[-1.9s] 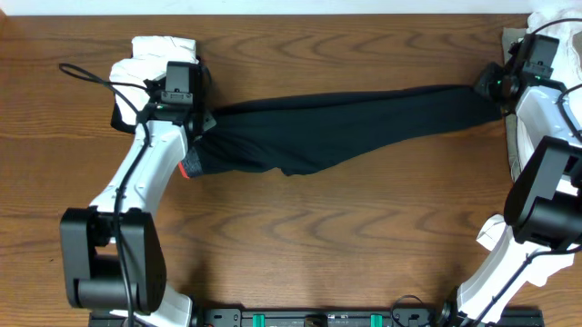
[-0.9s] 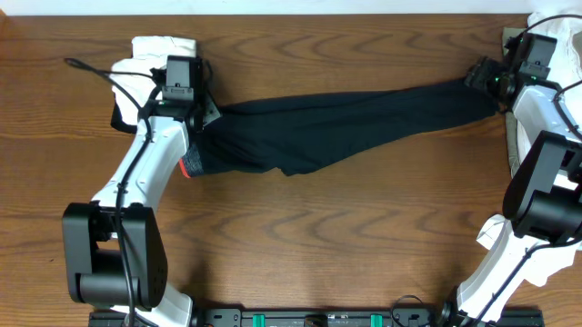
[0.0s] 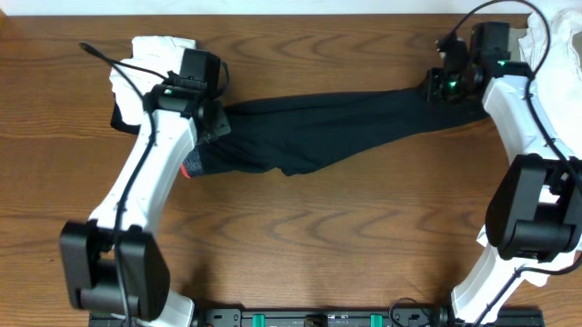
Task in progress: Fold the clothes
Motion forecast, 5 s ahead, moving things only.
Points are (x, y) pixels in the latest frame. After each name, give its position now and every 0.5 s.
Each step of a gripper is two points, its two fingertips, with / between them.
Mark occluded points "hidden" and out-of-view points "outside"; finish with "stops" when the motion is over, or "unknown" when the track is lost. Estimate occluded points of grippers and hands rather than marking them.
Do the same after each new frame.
robot's left gripper: (203, 129)/(204, 129) (208, 123)/(209, 123) (209, 131)/(210, 131) (211, 120)/(211, 119) (212, 115)/(213, 115) (216, 112)/(217, 112) (206, 92)/(207, 92) (213, 131)/(214, 131) (209, 137)/(210, 137) (195, 146)/(196, 145) (199, 164)/(199, 164)
robot's right gripper: (417, 91)/(423, 91) (400, 105)/(404, 105) (399, 114)/(403, 114) (399, 114)/(403, 114) (399, 113)/(403, 113) (400, 113)/(405, 113) (394, 108)/(399, 108) (392, 97)/(398, 97) (397, 101)/(404, 100) (394, 105)/(402, 105) (394, 107)/(401, 107)

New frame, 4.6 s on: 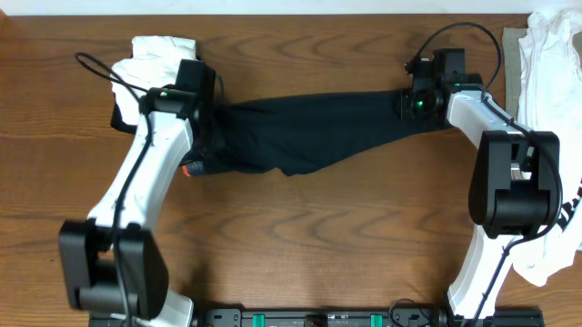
black leggings with red-trimmed waistband: (323, 128) (323, 128) (323, 128) (323, 128) (323, 128) (323, 128) (323, 128) (323, 128) (323, 128) (330, 129) (348, 131)
robot's left gripper: (196, 150)/(197, 150) (200, 169)/(200, 169) (197, 159)/(198, 158) (190, 126)/(191, 126) (195, 125)/(196, 124) (187, 127)/(188, 126) (185, 97)/(199, 93) (184, 117)/(207, 113) (184, 123)/(208, 119) (184, 123)/(208, 119) (187, 130)/(210, 125)
robot's right gripper: (394, 106)/(402, 106) (394, 107)/(401, 107) (393, 108)/(402, 108) (393, 109)/(402, 109) (397, 110)/(406, 110) (426, 99)/(439, 99) (467, 110)/(492, 117) (482, 106)/(506, 118) (477, 109)/(495, 125) (475, 113)/(475, 113) (517, 119)/(517, 119)

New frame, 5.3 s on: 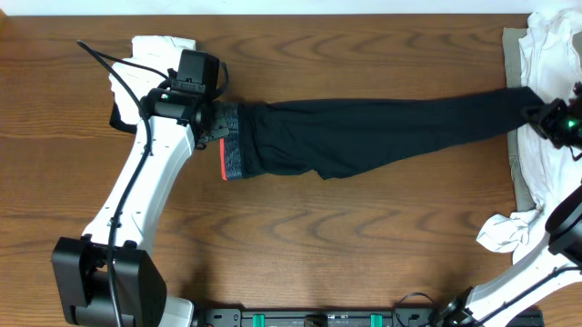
black leggings with red-trimmed waistband: (359, 132) (352, 130) (332, 135) (320, 139) (311, 143) (311, 143) (311, 143) (311, 143) (310, 144) (305, 151) (305, 151)
robot's left gripper: (190, 130)/(213, 125) (183, 130)/(206, 124) (168, 131)/(191, 123) (166, 132)/(189, 123) (170, 132)/(193, 123) (230, 126)/(249, 120) (288, 147)/(289, 147) (303, 146)/(304, 146) (304, 155)/(305, 155) (292, 170)/(293, 170) (298, 141)/(298, 141)
robot's right gripper: (525, 107)/(525, 107) (480, 61)/(480, 61) (349, 111)/(349, 111) (308, 156)/(308, 156) (316, 130)/(340, 119) (371, 114)/(377, 112) (374, 128)/(374, 128) (382, 141)/(382, 141) (382, 141)/(382, 141) (382, 142)/(382, 142) (373, 142)/(373, 142)

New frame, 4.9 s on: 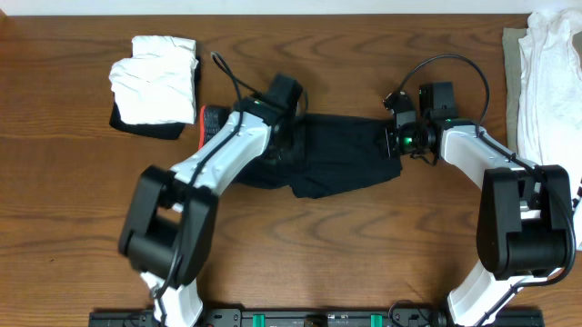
black leggings with red-trimmed waistband: (305, 151) (305, 151) (305, 149) (305, 146) (305, 146) (305, 146) (304, 146) (302, 146) (311, 146) (328, 144) (326, 144)
robot's left gripper: (295, 151)/(296, 151) (308, 141)/(309, 141) (306, 155)/(307, 155) (312, 140)/(314, 140) (290, 118)/(302, 119) (281, 121)/(294, 121) (280, 122)/(293, 123) (279, 125)/(292, 125) (276, 123)/(289, 124) (225, 111)/(238, 108) (179, 117)/(192, 112)
robot's right gripper: (374, 141)/(374, 141) (384, 129)/(384, 129) (379, 118)/(380, 118) (399, 96)/(406, 96) (422, 125)/(444, 130) (406, 137)/(420, 141) (386, 135)/(403, 141) (381, 134)/(389, 137) (388, 135)/(388, 135) (437, 132)/(437, 132) (434, 108)/(434, 108)

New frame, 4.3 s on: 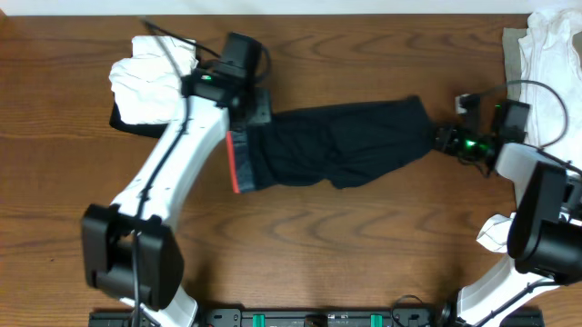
black leggings with red-trimmed waistband: (328, 144) (326, 144) (324, 144) (312, 148) (303, 148) (295, 145) (291, 144) stops
robot's left gripper: (242, 111)/(256, 109) (191, 115)/(205, 111) (169, 124)/(182, 118) (165, 124)/(179, 118) (167, 128)/(180, 122) (189, 141)/(201, 135) (219, 148)/(231, 144) (223, 158)/(231, 155) (223, 158)/(231, 155) (223, 158)/(232, 155) (215, 147)/(233, 141)
robot's right gripper: (426, 131)/(426, 131) (440, 124)/(440, 124) (378, 98)/(378, 98) (299, 152)/(299, 152) (279, 164)/(279, 164) (270, 147)/(270, 147) (272, 136)/(272, 136) (269, 128)/(269, 128) (256, 136)/(256, 136) (237, 161)/(253, 145) (261, 135)/(287, 112)

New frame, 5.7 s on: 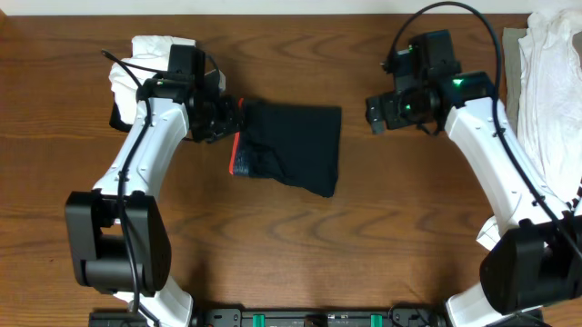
robot's left gripper: (233, 128)/(247, 123) (240, 141)/(260, 134) (238, 150)/(252, 146) (229, 158)/(240, 155) (225, 145)/(235, 143) (249, 147)/(266, 143) (245, 164)/(262, 160) (242, 163)/(262, 158) (249, 109)/(269, 106) (247, 123)/(266, 120) (218, 128)/(257, 122)

